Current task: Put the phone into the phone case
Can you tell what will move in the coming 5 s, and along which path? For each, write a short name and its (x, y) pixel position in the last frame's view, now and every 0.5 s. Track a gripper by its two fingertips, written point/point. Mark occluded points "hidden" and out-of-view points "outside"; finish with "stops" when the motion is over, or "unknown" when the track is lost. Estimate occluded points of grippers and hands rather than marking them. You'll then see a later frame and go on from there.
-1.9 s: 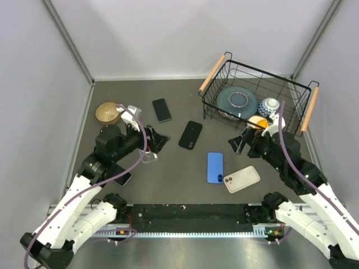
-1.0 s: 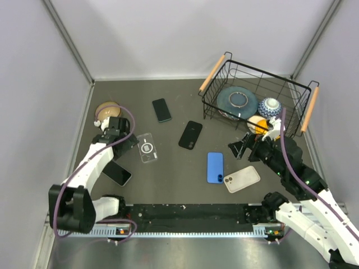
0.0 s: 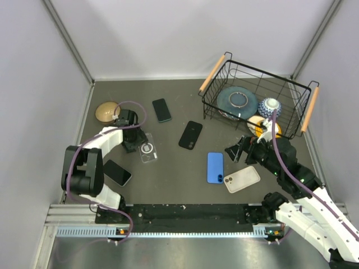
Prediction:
clear phone case: (147, 148) (153, 148) (156, 148) (156, 148) (156, 147) (157, 148) (166, 151) (173, 169) (175, 175) (177, 179) (177, 179)
robot's left gripper: (135, 150)/(146, 143) (149, 139)/(161, 135) (159, 141)/(169, 136) (143, 160)/(149, 150) (143, 162)/(148, 154) (144, 158)/(144, 158) (153, 148)/(153, 148) (164, 155)/(164, 155) (167, 153)/(175, 168) (117, 131)/(136, 127) (96, 161)/(110, 146)
robot's right gripper: (225, 149)/(242, 148) (228, 149)/(243, 147) (227, 150)/(243, 147) (227, 152)/(242, 148) (229, 154)/(243, 149) (229, 154)/(244, 149) (229, 153)/(244, 148) (232, 154)/(246, 148) (234, 154)/(248, 148) stops

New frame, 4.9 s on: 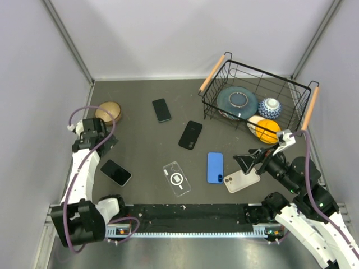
black-screen phone with silver edge: (116, 173) (116, 173) (116, 173) (116, 173) (125, 168) (143, 162) (167, 165) (180, 170) (182, 171) (188, 154) (190, 141)
robot's left gripper: (98, 158)/(112, 144) (102, 175)/(113, 159) (107, 179)/(118, 164) (108, 178)/(118, 164) (113, 174)/(123, 164) (136, 157)/(149, 154) (164, 158)/(175, 161) (178, 162)/(188, 170) (179, 162)/(188, 171) (165, 145)/(181, 152) (170, 149)/(179, 148)
robot's right gripper: (234, 155)/(248, 150) (233, 156)/(248, 150) (232, 158)/(246, 153) (232, 158)/(245, 153) (227, 156)/(240, 153) (214, 155)/(228, 154) (201, 147)/(206, 148) (192, 152)/(197, 153) (190, 158)/(190, 158) (200, 147)/(200, 147) (207, 134)/(207, 134)

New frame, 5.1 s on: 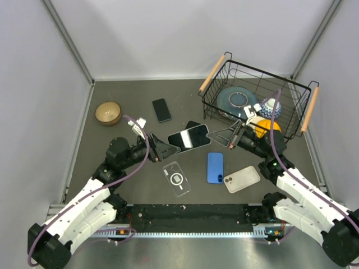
black-screen phone with silver edge: (190, 139) (191, 147) (189, 163) (188, 175) (188, 178) (188, 179) (189, 179) (189, 171) (182, 174) (176, 173) (175, 174)
robot's left gripper: (173, 148)/(180, 148) (182, 149)/(182, 149) (181, 161)/(181, 161) (180, 173)/(181, 174) (181, 176)/(181, 176) (181, 175)/(182, 175) (180, 162)/(183, 163) (161, 152)/(161, 152) (157, 172)/(157, 172) (161, 174)/(161, 174) (163, 174)/(163, 174)
robot's right gripper: (207, 134)/(207, 134) (207, 142)/(207, 142) (209, 155)/(213, 148) (198, 168)/(199, 162) (194, 172)/(193, 166) (192, 172)/(192, 171) (193, 173)/(193, 173) (194, 166)/(194, 166) (186, 171)/(186, 171) (181, 169)/(181, 169) (179, 170)/(179, 170)

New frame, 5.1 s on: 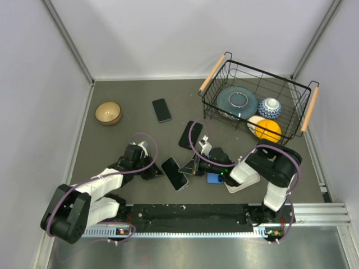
clear phone case: (175, 175) (175, 175) (175, 175) (175, 175) (174, 175) (175, 176) (175, 176) (177, 175) (180, 168) (178, 169) (177, 170)
black-screen phone with silver edge: (174, 174) (174, 174) (175, 175) (175, 175) (174, 175) (175, 176) (175, 176) (177, 175) (180, 168) (178, 169) (177, 170)
robot's left gripper: (163, 174)/(163, 174) (163, 174)/(163, 174) (157, 173)/(162, 170) (159, 173)/(165, 170) (163, 170)/(166, 169) (166, 170)/(167, 169) (167, 171)/(167, 170) (167, 172)/(168, 171) (163, 168)/(171, 166) (174, 168)/(177, 168) (177, 168)/(177, 168)
robot's right gripper: (179, 170)/(179, 170) (179, 172)/(180, 173) (177, 171)/(185, 170) (175, 178)/(185, 175) (172, 176)/(181, 174) (174, 172)/(179, 173) (176, 172)/(177, 172) (179, 173)/(179, 173) (183, 163)/(183, 163) (181, 165)/(181, 165) (182, 168)/(182, 167)

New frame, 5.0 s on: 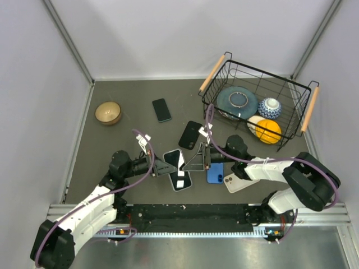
clear phone case: (177, 170) (177, 168) (176, 166) (174, 164) (174, 160) (174, 156) (174, 154) (176, 153) (167, 158) (156, 161) (155, 163)
black-screen phone with silver edge: (177, 170) (177, 168) (176, 166) (174, 164) (174, 160) (174, 156) (174, 154) (176, 153) (167, 158) (156, 161) (155, 163)
robot's left gripper: (177, 168)/(177, 168) (176, 166)/(176, 165) (175, 168)/(175, 168) (175, 170)/(175, 170) (172, 168)/(174, 167) (173, 169)/(175, 167) (173, 170)/(173, 170) (168, 170)/(173, 167) (137, 155)/(153, 152) (120, 156)/(136, 151) (121, 156)/(137, 151)
robot's right gripper: (182, 169)/(183, 168) (185, 177)/(184, 176) (183, 174)/(183, 174) (182, 172)/(182, 172) (180, 171)/(180, 171) (180, 169)/(180, 169) (180, 163)/(180, 163) (181, 162)/(181, 162) (171, 167)/(171, 167) (158, 169)/(158, 169) (157, 170)/(161, 171)

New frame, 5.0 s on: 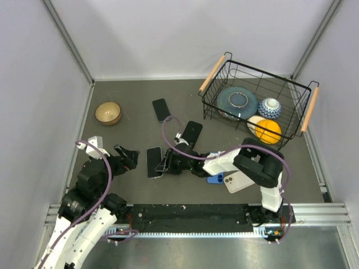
blue phone: (215, 168) (215, 168) (215, 168) (215, 168) (215, 168) (215, 168) (214, 169) (208, 173) (191, 180) stops
robot's left gripper: (121, 156)/(137, 151) (130, 156)/(147, 153) (155, 150)/(172, 150) (176, 144)/(190, 144) (153, 142)/(167, 137) (149, 146)/(163, 141) (152, 148)/(165, 146) (167, 151)/(176, 150) (178, 159)/(186, 159) (142, 140)/(155, 136) (142, 145)/(156, 141)
robot's right gripper: (157, 169)/(162, 171) (178, 161)/(195, 161) (213, 168)/(230, 168) (219, 172)/(237, 173) (205, 162)/(224, 162) (205, 168)/(223, 167) (209, 168)/(221, 166) (202, 175)/(212, 169) (197, 171)/(206, 164) (184, 188)/(196, 175) (187, 188)/(198, 177)

